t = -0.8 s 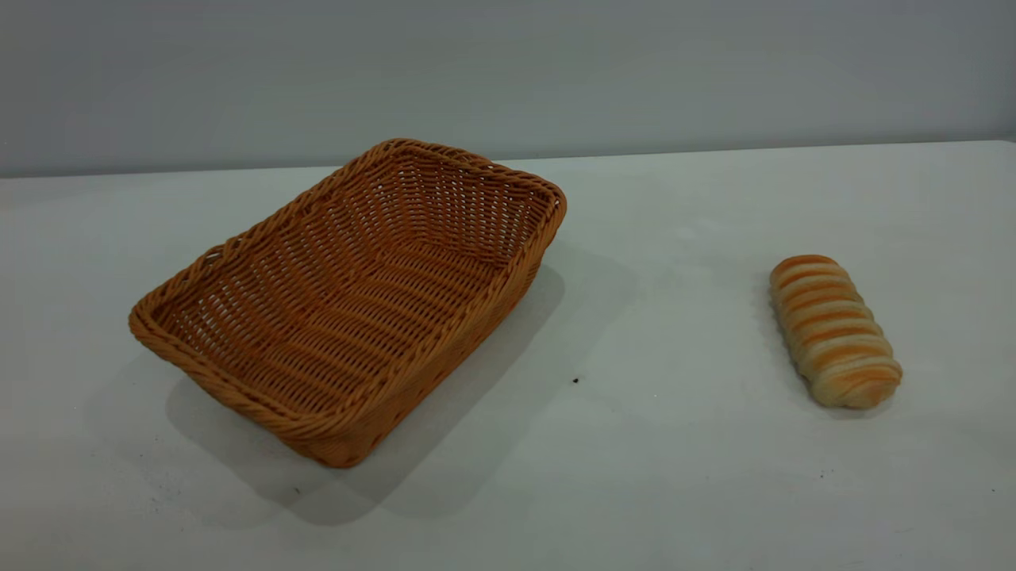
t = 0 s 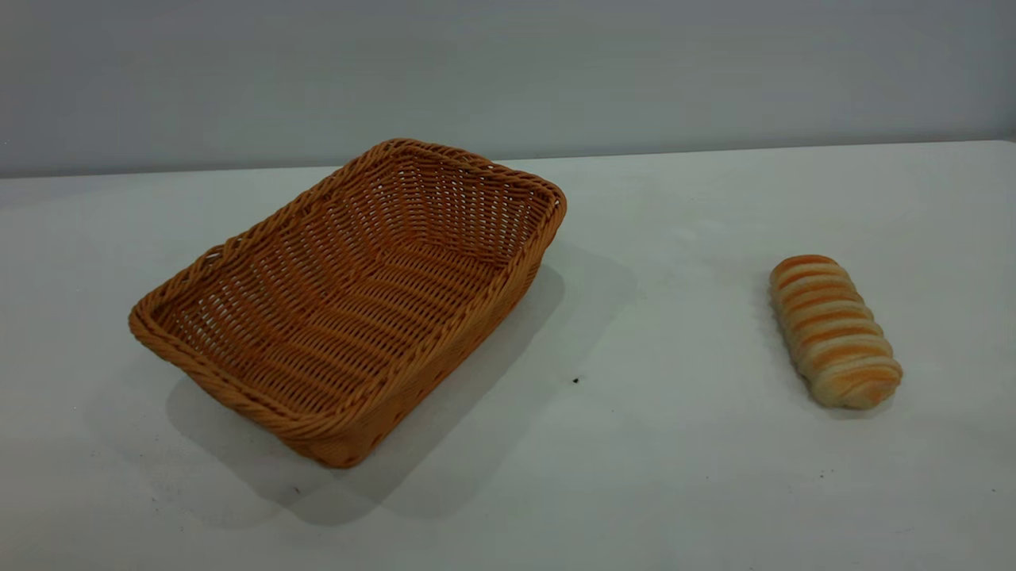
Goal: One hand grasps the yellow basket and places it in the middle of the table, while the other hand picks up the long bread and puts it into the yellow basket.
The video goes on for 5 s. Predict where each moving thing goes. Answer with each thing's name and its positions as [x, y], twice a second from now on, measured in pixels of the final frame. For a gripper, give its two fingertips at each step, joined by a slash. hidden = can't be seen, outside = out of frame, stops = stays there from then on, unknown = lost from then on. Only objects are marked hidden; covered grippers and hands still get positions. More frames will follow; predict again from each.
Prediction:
yellow-brown wicker basket: [352, 298] [352, 298] [352, 298] [352, 298] [352, 298] [385, 303] [452, 277] [495, 269] [505, 286] [513, 289] [513, 289]
long ridged bread: [835, 330] [835, 330] [835, 330] [835, 330] [835, 330] [835, 330] [835, 330] [835, 330] [835, 328] [835, 312] [812, 215]
robot's left gripper: outside outside outside outside [138, 400]/[211, 343] [247, 430]/[282, 401] [287, 345]/[299, 338] [322, 300]/[332, 298] [342, 329]/[375, 323] [226, 206]/[298, 209] outside
robot's right gripper: outside outside outside outside [809, 5]/[872, 1] [787, 46]/[849, 41] [806, 54]/[872, 51] [868, 168]/[931, 168] [821, 306]/[876, 304] [828, 336]/[837, 335] [821, 205]/[826, 205]

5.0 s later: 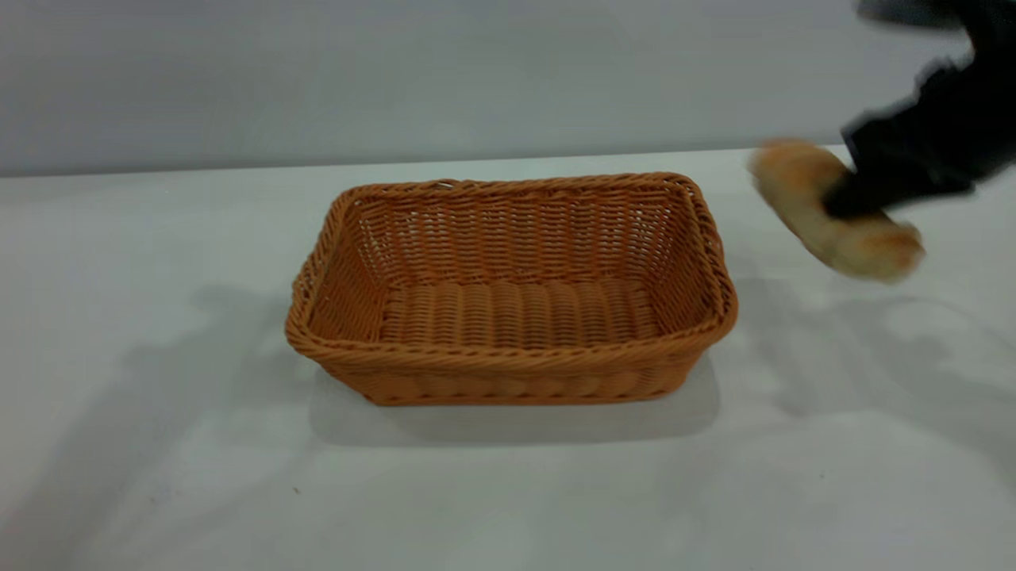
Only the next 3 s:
long ridged bread: [835, 211] [542, 260] [616, 284] stops
robot's right gripper: [840, 219]/[845, 219] [531, 219]/[551, 214] [704, 19]/[764, 22] outside outside outside outside

